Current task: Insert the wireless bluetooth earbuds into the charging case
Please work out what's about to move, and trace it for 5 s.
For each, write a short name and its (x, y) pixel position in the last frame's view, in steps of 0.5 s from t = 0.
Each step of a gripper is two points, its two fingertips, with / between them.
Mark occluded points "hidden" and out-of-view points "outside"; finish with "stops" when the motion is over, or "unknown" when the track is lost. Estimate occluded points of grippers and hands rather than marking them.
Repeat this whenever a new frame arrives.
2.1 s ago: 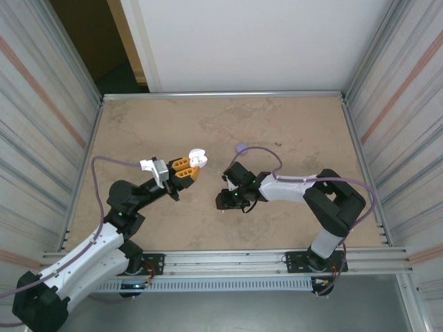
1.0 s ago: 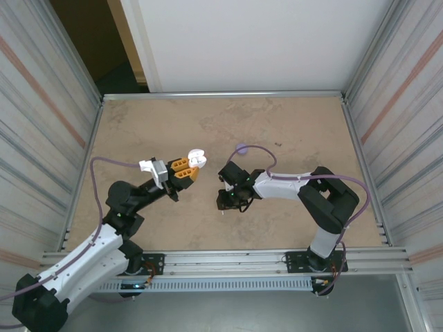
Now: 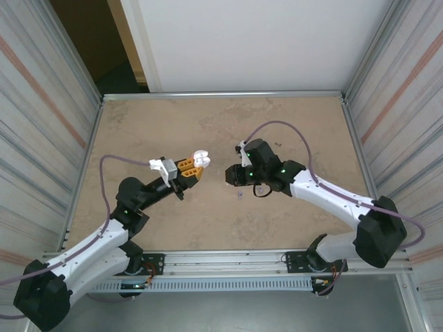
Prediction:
white charging case: (201, 159) (204, 156) (208, 151) (210, 149) (210, 148) stops
white earbud: (227, 183) (231, 160) (228, 151) (220, 147) (217, 147) (214, 147) stops
robot's left gripper: (200, 164)/(202, 168) (203, 161)/(205, 164) (206, 156)/(208, 159) (208, 153)/(211, 157) stops
robot's right gripper: (226, 176)/(229, 176) (231, 152)/(235, 151) (229, 143)/(232, 142) (221, 139)/(224, 138) (218, 137)/(221, 137) (215, 139)/(218, 138) (214, 139)/(218, 139) (213, 139)/(216, 139) (211, 141)/(219, 139) (225, 133)/(236, 131) (218, 138)/(228, 135)

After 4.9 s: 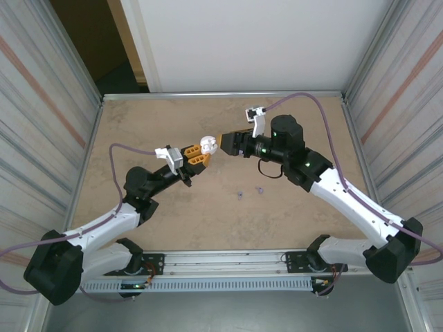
white charging case: (208, 145) (208, 145) (208, 145) (209, 145) (211, 146) (214, 146) (219, 146) (222, 147) (223, 147) (224, 149) (224, 151)
white earbud: (213, 146) (213, 146) (213, 147) (213, 147) (215, 147) (218, 147) (223, 147) (226, 147) (227, 147) hidden hidden
robot's left gripper: (207, 150)/(209, 154) (207, 151)/(209, 155) (206, 151)/(209, 155) (206, 151)/(209, 155) (209, 151)/(211, 155) (212, 152)/(214, 156) (218, 152)/(219, 156) (220, 152)/(221, 156) stops
robot's right gripper: (219, 137)/(230, 134) (217, 138)/(228, 136) (218, 139)/(229, 136) (216, 136)/(227, 133) (233, 141)/(248, 136) (247, 143)/(254, 138) (230, 150)/(234, 142) (225, 152)/(227, 142) stops

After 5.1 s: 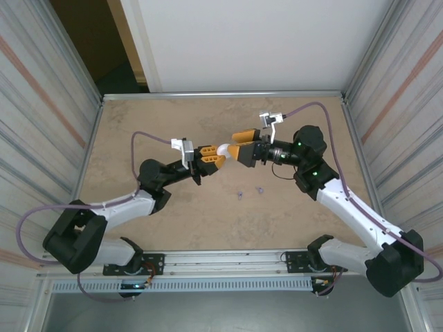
white charging case: (224, 151) (221, 158) (217, 169) (217, 175) stops
robot's left gripper: (223, 153)/(224, 157) (219, 160)/(220, 164) (214, 172)/(217, 174) (215, 177)/(218, 179) (219, 179)/(222, 180) (220, 180)/(223, 181) (213, 180)/(220, 181) (208, 179)/(217, 181) (198, 158)/(209, 162) (178, 154)/(195, 160) (169, 156)/(186, 159)
robot's right gripper: (229, 147)/(233, 137) (250, 140)/(262, 140) (253, 144)/(269, 147) (253, 145)/(269, 149) (253, 145)/(269, 149) (253, 146)/(270, 150) (253, 147)/(271, 151) (253, 156)/(273, 157) (246, 155)/(263, 150) (241, 155)/(257, 147) (237, 156)/(251, 146)

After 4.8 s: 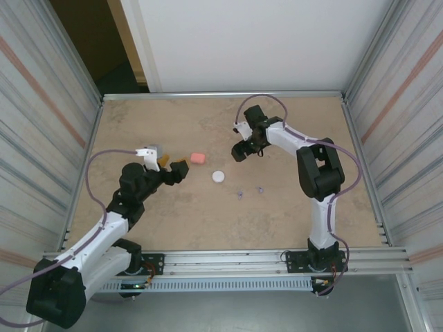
purple charging case: hidden hidden hidden hidden hidden (235, 145) hidden hidden (219, 158) stops
robot's left gripper: (170, 156)/(187, 160) (167, 154)/(185, 159) (166, 156)/(184, 160) (166, 156)/(184, 160) (170, 160)/(187, 164) (177, 156)/(192, 161) (191, 155)/(201, 160) (206, 154)/(214, 160) (214, 155)/(220, 159) (217, 155)/(220, 158) (216, 154)/(218, 156)
robot's right gripper: (237, 156)/(252, 146) (237, 156)/(249, 147) (237, 153)/(247, 146) (237, 153)/(244, 147) (239, 147)/(247, 140) (226, 155)/(231, 144) (221, 160)/(224, 147) (218, 160)/(221, 148) (219, 160)/(221, 147) (218, 159)/(221, 146) (220, 162)/(225, 142)

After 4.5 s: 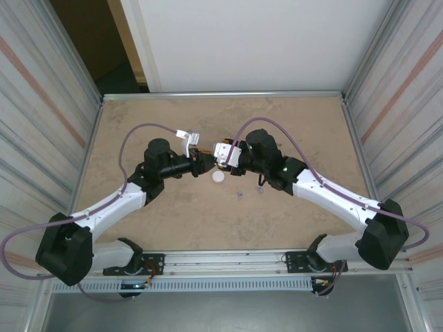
purple charging case: (219, 158) (217, 156) (215, 155) (213, 155) (214, 156) (213, 156) (213, 155) stops
robot's left gripper: (217, 155)/(220, 158) (216, 154)/(218, 156) (212, 156)/(214, 159) (211, 157)/(212, 161) (212, 159)/(213, 163) (211, 158)/(212, 162) (210, 157)/(212, 161) (212, 160)/(213, 164) (210, 160)/(211, 164) stops
robot's right gripper: (218, 159)/(221, 146) (219, 162)/(225, 143) (228, 164)/(237, 145) (230, 163)/(237, 144) (220, 163)/(226, 144) (216, 157)/(222, 140) (216, 153)/(222, 136) (217, 146)/(224, 130) (228, 148)/(238, 129) (242, 157)/(259, 137) (253, 162)/(273, 146)

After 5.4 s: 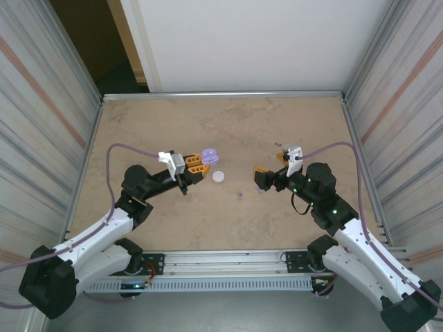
purple earbud: (239, 195) (239, 195) (239, 195) (239, 195) (239, 195) (239, 195) (239, 195) (239, 195) (239, 194) (237, 188) (238, 179)
robot's right gripper: (256, 167)/(276, 155) (249, 170)/(270, 166) (242, 175)/(256, 176) (237, 186)/(249, 186) (236, 190)/(245, 190) (235, 192)/(243, 191) (235, 192)/(243, 192) (237, 193)/(242, 192) (237, 193)/(240, 193) (236, 186)/(240, 186) (237, 175)/(240, 174)

